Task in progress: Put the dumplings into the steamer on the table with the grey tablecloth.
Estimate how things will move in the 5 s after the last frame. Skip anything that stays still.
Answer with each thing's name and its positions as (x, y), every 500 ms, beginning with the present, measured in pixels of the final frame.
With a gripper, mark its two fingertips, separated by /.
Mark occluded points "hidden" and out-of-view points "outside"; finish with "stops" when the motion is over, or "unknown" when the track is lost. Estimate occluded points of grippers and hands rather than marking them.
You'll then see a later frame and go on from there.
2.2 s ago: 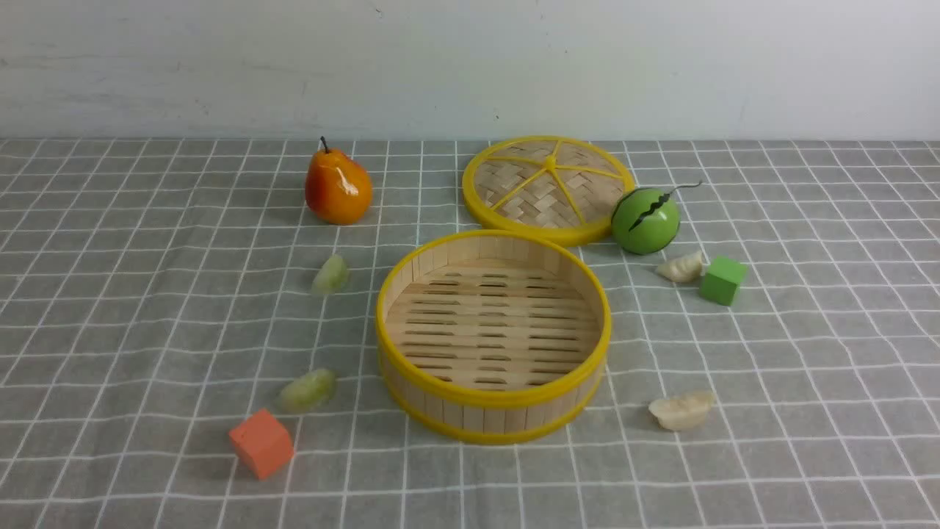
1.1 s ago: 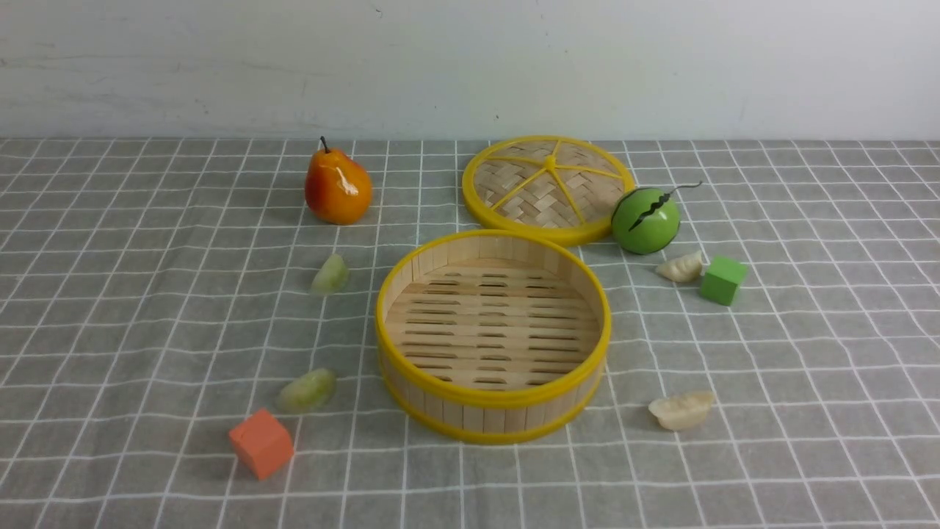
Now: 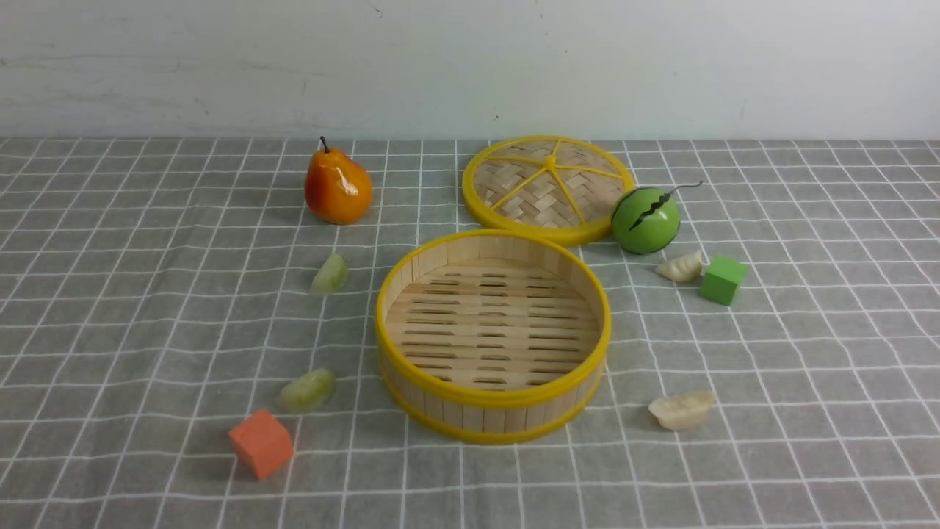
green dumpling: (331, 273) (331, 273) (331, 273) (331, 273) (323, 278) (397, 248) (453, 243) (459, 270) (465, 298) hidden hidden
green dumpling: (307, 389) (307, 389) (307, 389) (307, 389) (307, 389) (307, 389) (306, 389) (305, 388) (304, 387) (350, 371) (426, 345)
robot's left gripper: outside (105, 240)/(105, 240) (306, 276)/(306, 276) (334, 214)/(349, 214) (318, 267)/(353, 272) (369, 201)/(392, 199) (459, 306)/(482, 305) (399, 182)/(451, 188) (299, 350)/(339, 375) (308, 384)/(333, 399) (414, 268)/(446, 267)
robot's right gripper: outside outside (817, 452)/(820, 452) (771, 454)/(774, 453) (766, 456)/(770, 454) (758, 455)/(764, 453) (754, 453)/(762, 451) (743, 454)/(753, 451) (741, 458)/(753, 455) (739, 458)/(752, 454) (738, 446)/(752, 443)

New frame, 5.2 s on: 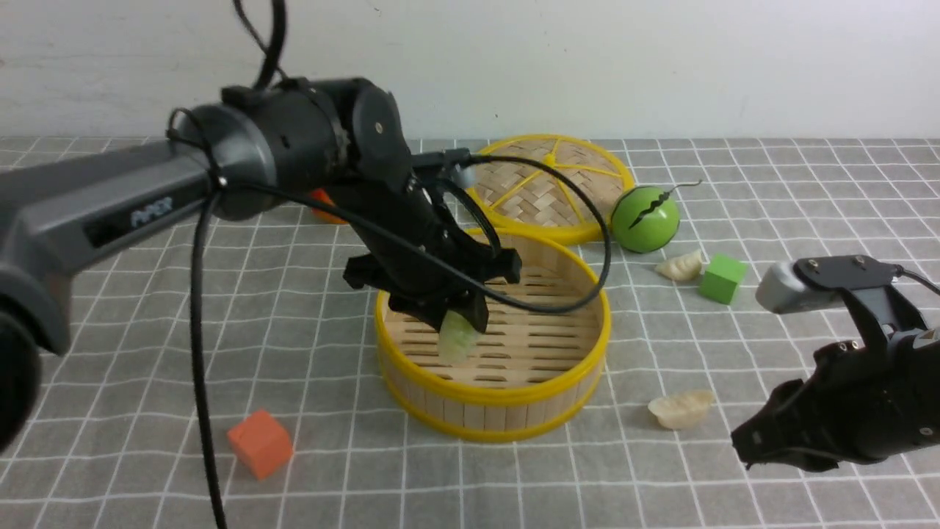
green dumpling: (457, 335) (467, 363) stops
white dumpling: (681, 267) (681, 267) (681, 267) (676, 264) (680, 272) (579, 207) (538, 307) (530, 304) stops
white dumpling: (681, 410) (681, 410) (681, 410) (681, 410) (681, 410) (681, 410) (681, 410) (681, 410) (680, 406) (658, 382) (607, 297)
green toy watermelon: (645, 220) (646, 220) (649, 219) (646, 213) (676, 201) (665, 204) stops
robot's left gripper: (452, 321)/(483, 320) (440, 337)/(493, 340) (333, 191)/(371, 196) (112, 323)/(140, 334) (103, 337)/(130, 348) outside outside outside outside stops
robot's right gripper: (737, 446)/(752, 442) (737, 435)/(760, 428) (674, 244)/(715, 242) (661, 247)/(699, 256) (671, 259)/(686, 262) (561, 192)/(576, 191) (515, 299)/(547, 291) (649, 271)/(710, 262) (650, 399)/(709, 412) (656, 402)/(683, 408) (595, 285)/(621, 284)

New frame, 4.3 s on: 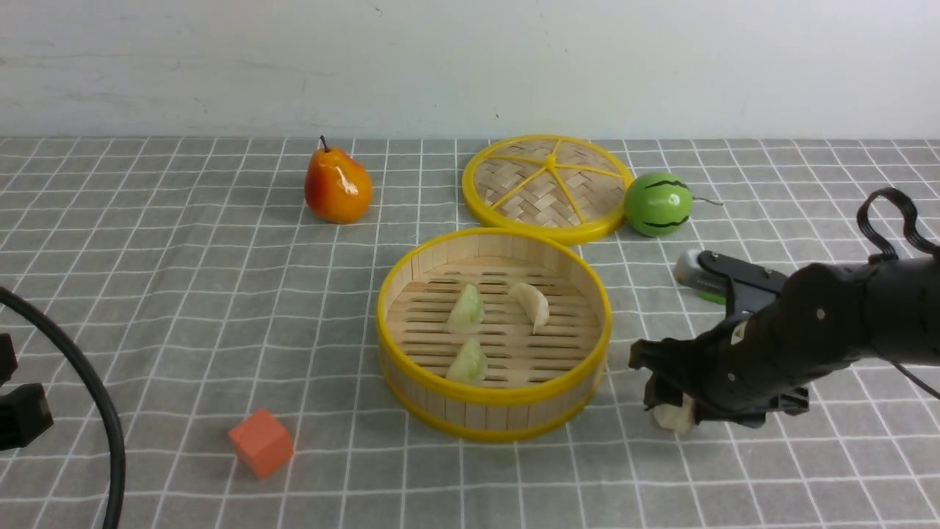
white dumpling: (676, 410) (624, 325) (580, 319) (542, 350) stops
robot's left gripper: outside outside (7, 362)/(8, 362) (7, 364)/(9, 364) (6, 365)/(10, 364) (4, 365)/(11, 365) outside/(7, 371) outside/(9, 371) outside/(8, 373) outside outside
robot's right gripper: (645, 396)/(693, 410) (648, 331)/(674, 332) (535, 348)/(563, 343) (570, 156)/(626, 144) (826, 164)/(826, 164) (907, 336)/(907, 336) outside outside stops

